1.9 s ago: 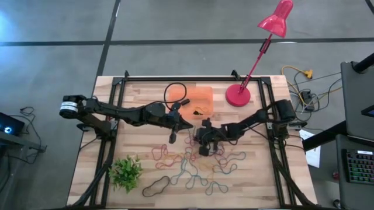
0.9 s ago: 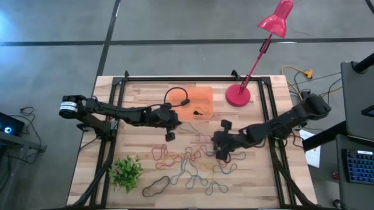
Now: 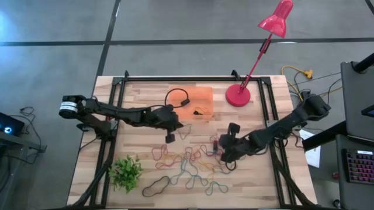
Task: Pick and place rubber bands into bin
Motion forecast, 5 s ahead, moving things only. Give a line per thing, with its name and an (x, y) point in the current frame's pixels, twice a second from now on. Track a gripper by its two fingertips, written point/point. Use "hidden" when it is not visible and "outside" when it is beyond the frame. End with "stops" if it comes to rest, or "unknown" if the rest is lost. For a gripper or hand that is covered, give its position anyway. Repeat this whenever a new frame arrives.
grey-green rubber band: (184, 131) (185, 129) (182, 122) (179, 102) stops
red rubber band: (216, 141) (214, 141) (214, 141) (214, 141) (214, 141) (214, 141) (214, 141) (213, 140) (210, 127) (205, 111) (201, 95)
robot's left gripper: (183, 125)/(183, 125) (186, 123)/(186, 123) (184, 115)/(184, 115) (180, 92)/(180, 92) (180, 91)/(182, 94) (179, 97)/(180, 102) (174, 101)/(176, 106) (171, 102)/(172, 107) (170, 104)/(172, 108) (172, 109)/(173, 114) (174, 121)/(173, 126)
robot's right gripper: (219, 140)/(219, 140) (217, 145)/(218, 142) (217, 145)/(218, 141) (217, 144)/(217, 141) (215, 145)/(216, 140) (210, 146)/(210, 141) (210, 146)/(209, 142) (211, 141)/(211, 141) (207, 140)/(207, 140) (201, 115)/(201, 115) (200, 93)/(200, 93)

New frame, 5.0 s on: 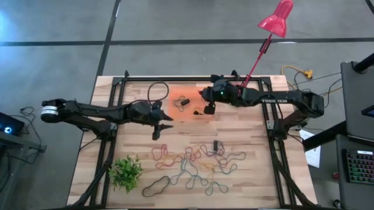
red rubber band: (201, 95) (199, 101) (197, 107) stops
red rubber band: (160, 152) (160, 152) (160, 152) (160, 152) (160, 152) (160, 152) (161, 149) (170, 132) (180, 107) (185, 94) (189, 98)
robot's left gripper: (174, 121)/(173, 126) (173, 130)/(172, 135) (167, 138)/(166, 143) (168, 144)/(166, 149) (168, 146)/(166, 150) (163, 149)/(163, 150) (170, 146)/(170, 146) (177, 129)/(177, 129) (183, 99)/(183, 99) (185, 90)/(185, 90) (185, 88)/(187, 93)
robot's right gripper: (200, 93)/(200, 93) (197, 102)/(197, 101) (195, 108)/(194, 103) (197, 132)/(195, 126) (201, 151)/(198, 146) (203, 156)/(201, 152) (204, 158)/(202, 155) (203, 152)/(202, 150) (215, 147)/(214, 145) (217, 146)/(217, 143) (218, 144)/(217, 139)

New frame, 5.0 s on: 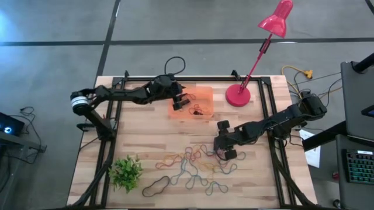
robot's left gripper: (185, 88)/(187, 93) (175, 91)/(176, 97) (165, 93)/(167, 99) (164, 98)/(166, 104) stops
robot's right gripper: (218, 144)/(217, 139) (218, 145)/(216, 140) (213, 146)/(212, 142) (212, 146)/(212, 145) (218, 145)/(218, 142) (220, 144)/(219, 137) (223, 143)/(223, 141) (232, 150)/(232, 147) (225, 153)/(225, 149) (223, 153)/(222, 149) (222, 149)/(222, 149)

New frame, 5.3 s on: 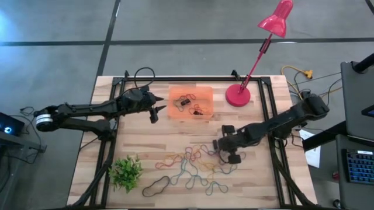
red rubber band: (221, 153) (219, 145) (217, 135) (213, 135) (208, 122) (203, 106) (194, 99) (192, 100) stops
robot's left gripper: (164, 99)/(166, 105) (165, 98)/(167, 104) (165, 98)/(167, 104) (165, 98)/(167, 103) (166, 95)/(168, 101) (166, 95)/(168, 101) (166, 95)/(168, 101) (166, 95)/(168, 100) (169, 110)/(169, 117) (171, 112)/(170, 118) (174, 113)/(173, 119)
robot's right gripper: (223, 148)/(223, 148) (221, 136)/(221, 136) (215, 122)/(215, 122) (216, 126)/(216, 126) (210, 125)/(210, 125) (201, 96)/(201, 96) (198, 93)/(198, 93) (196, 97)/(196, 94) (209, 122)/(208, 117) (210, 138)/(209, 134) (208, 141)/(207, 137)

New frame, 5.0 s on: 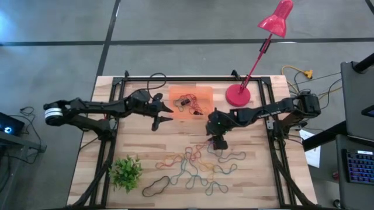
blue rubber band: (216, 148) (215, 147) (214, 146) (214, 145) (209, 136) (213, 144) (212, 150) stops
robot's right gripper: (208, 141)/(207, 137) (206, 142)/(206, 139) (207, 144)/(207, 141) (205, 141)/(205, 141) (203, 132)/(203, 132) (210, 137)/(210, 137) (209, 146)/(209, 146) (209, 148)/(209, 148) stops

